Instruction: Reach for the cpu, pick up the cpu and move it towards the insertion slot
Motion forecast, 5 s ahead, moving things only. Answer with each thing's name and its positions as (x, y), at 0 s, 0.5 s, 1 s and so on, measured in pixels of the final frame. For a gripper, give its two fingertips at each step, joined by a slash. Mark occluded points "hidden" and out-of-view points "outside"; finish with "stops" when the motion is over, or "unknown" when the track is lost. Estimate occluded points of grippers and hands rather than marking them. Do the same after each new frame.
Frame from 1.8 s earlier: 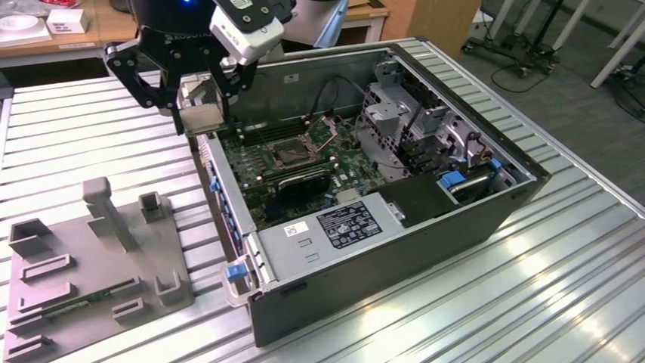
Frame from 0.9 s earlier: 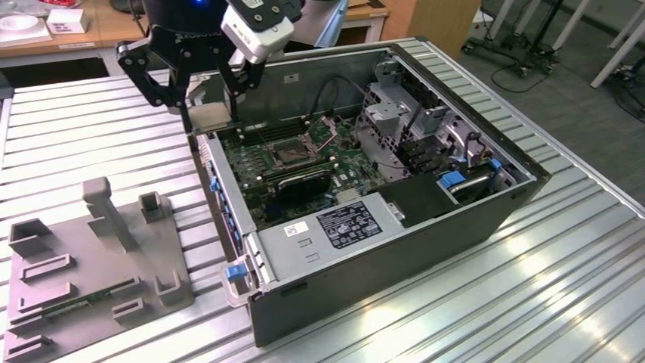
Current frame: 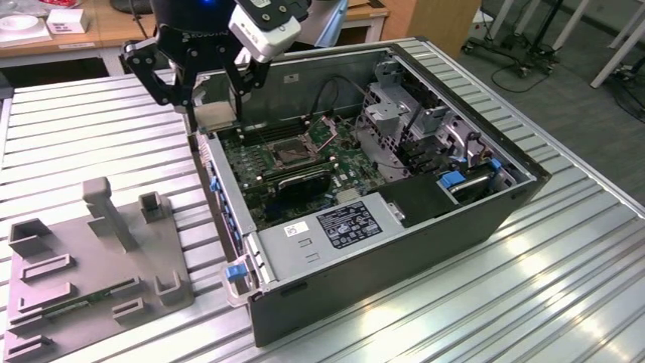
square silver CPU: (215, 116) (218, 115) (222, 115) (225, 114) (229, 114) (231, 114) (233, 113) (236, 113) (239, 112) (242, 112) (245, 111)
gripper: (235, 118)/(198, 126) (239, 118)/(201, 126) (242, 117)/(205, 125) (245, 116)/(208, 124) (248, 116)/(211, 124) (250, 116)/(213, 124) (252, 115)/(216, 123) (254, 115)/(218, 123) (255, 115)/(219, 122) (257, 114)/(221, 122) (261, 114)/(225, 121)

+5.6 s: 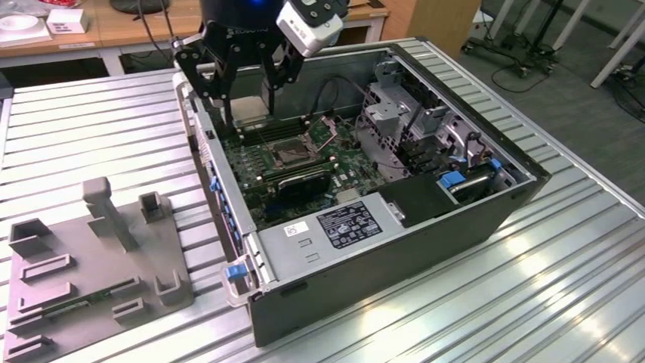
square silver CPU: (249, 111) (254, 110) (256, 109) (258, 109) (259, 109) (261, 108) (263, 108) (266, 108) (268, 107) stops
gripper: (266, 113)/(231, 120) (271, 112)/(236, 119) (273, 111)/(239, 119) (274, 111)/(240, 119) (276, 111)/(241, 118) (277, 111)/(243, 118) (280, 111)/(246, 118) (281, 110)/(248, 118) (284, 110)/(251, 117) stops

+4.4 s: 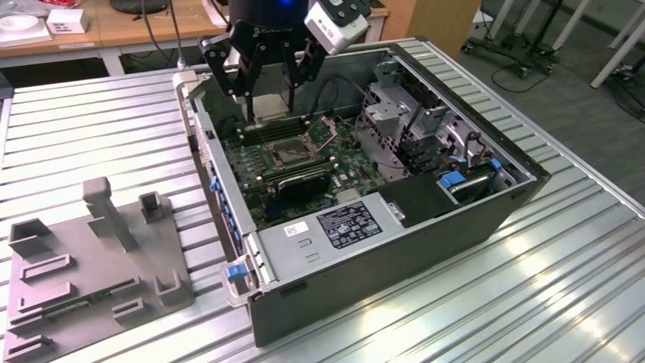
square silver CPU: (269, 107) (272, 106) (277, 106) (283, 105) (289, 104) (293, 103) (297, 103) (302, 102) stops
gripper: (285, 110)/(251, 117) (287, 110)/(254, 117) (291, 109)/(258, 116) (297, 108)/(265, 115) (303, 107)/(271, 114) (307, 106)/(275, 113) (311, 105)/(280, 112) (315, 105)/(284, 111) stops

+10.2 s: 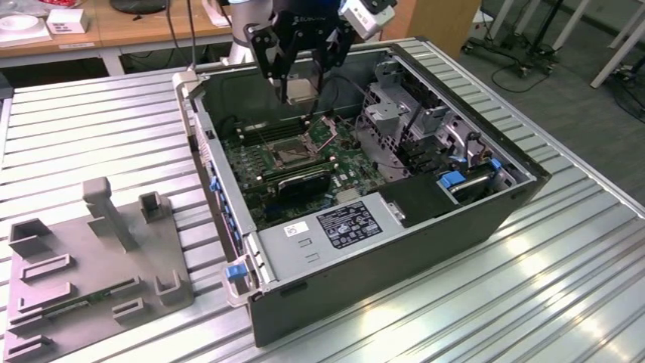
square silver CPU: (299, 91) (299, 88) (298, 86) (299, 85) (299, 84) (299, 84) (299, 84) (299, 83) (300, 82) (301, 80) (300, 76)
gripper: (312, 94)/(283, 100) (311, 92)/(282, 98) (310, 90)/(281, 96) (310, 88)/(282, 94) (311, 87)/(283, 93) (311, 87)/(283, 93) (311, 87)/(283, 93) (311, 87)/(283, 92) (311, 85)/(283, 91) (313, 83)/(285, 88) (311, 80)/(284, 85)

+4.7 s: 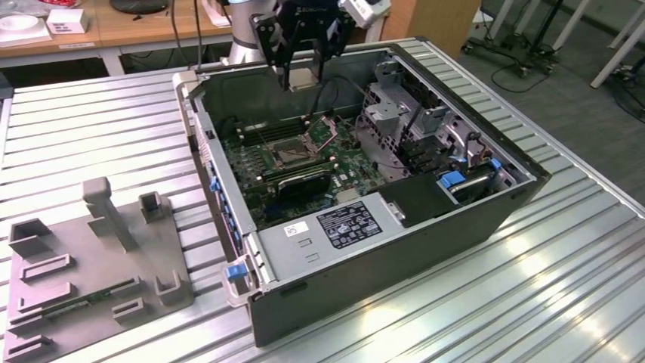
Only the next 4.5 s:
square silver CPU: (301, 79) (299, 74) (297, 70) (295, 66) (295, 62) (294, 60) (293, 57) stops
gripper: (313, 82)/(286, 87) (310, 78)/(283, 83) (306, 74)/(279, 78) (309, 70)/(282, 74) (307, 67)/(282, 72) (305, 64)/(280, 69) (304, 61)/(278, 65) stops

